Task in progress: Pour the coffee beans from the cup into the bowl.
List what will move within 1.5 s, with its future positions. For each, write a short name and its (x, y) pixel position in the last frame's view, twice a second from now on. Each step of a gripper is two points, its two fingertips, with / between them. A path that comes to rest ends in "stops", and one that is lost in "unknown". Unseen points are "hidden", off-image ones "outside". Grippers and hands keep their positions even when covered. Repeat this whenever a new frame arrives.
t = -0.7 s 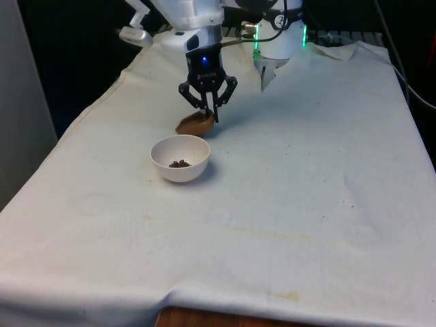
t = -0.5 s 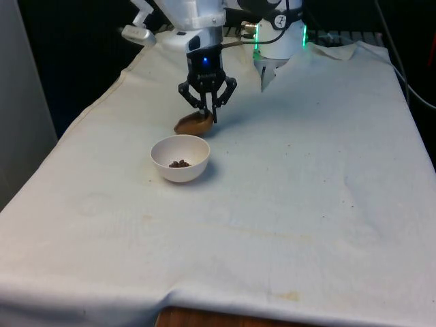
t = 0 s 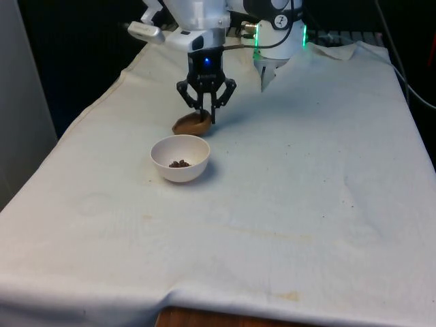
robot gripper: (202, 121)/(213, 123) (187, 121)/(227, 117) (190, 107)/(231, 104) (191, 99)/(234, 95)

